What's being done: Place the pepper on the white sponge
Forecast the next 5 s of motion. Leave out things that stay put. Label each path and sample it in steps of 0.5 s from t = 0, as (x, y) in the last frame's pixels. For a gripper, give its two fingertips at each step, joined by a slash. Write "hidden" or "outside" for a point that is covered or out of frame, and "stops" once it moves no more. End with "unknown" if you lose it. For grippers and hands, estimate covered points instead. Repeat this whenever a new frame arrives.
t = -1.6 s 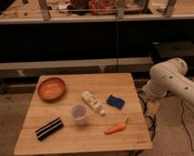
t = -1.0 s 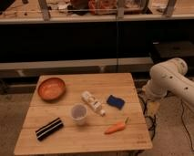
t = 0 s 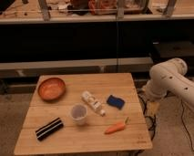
robot's right gripper: (149, 113)/(143, 91) (145, 114)/(139, 92) (141, 115)/(135, 93) (138, 116)/(131, 95) (134, 118)/(129, 96) (131, 120)/(127, 98) (129, 121)/(125, 100) (126, 124)/(124, 102) (125, 126)/(124, 105) (122, 128)/(122, 107) (121, 129)/(120, 108)

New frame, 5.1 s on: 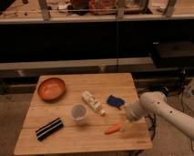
orange pepper with green stem: (117, 128) (117, 128) (117, 128) (117, 128) (117, 128) (117, 128) (117, 128) (117, 128) (117, 128) (117, 124) (117, 120)
robot's right gripper: (120, 129)/(120, 109) (119, 130)/(118, 110) (118, 131)/(117, 111) (117, 131)/(117, 112) (116, 131)/(116, 112) (116, 131)/(116, 112) (116, 131)/(115, 112) (116, 131)/(115, 112) (116, 131)/(115, 112) (116, 128)/(116, 116) (118, 121)/(118, 120)

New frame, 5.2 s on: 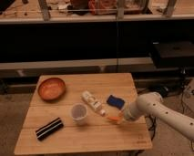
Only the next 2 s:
orange pepper with green stem: (118, 118) (116, 110) (116, 103) (115, 98) (115, 99)
robot's right gripper: (119, 118)/(119, 117) (117, 109)/(117, 108) (117, 102)/(117, 101) (113, 102)/(117, 92) (113, 105)/(118, 89)

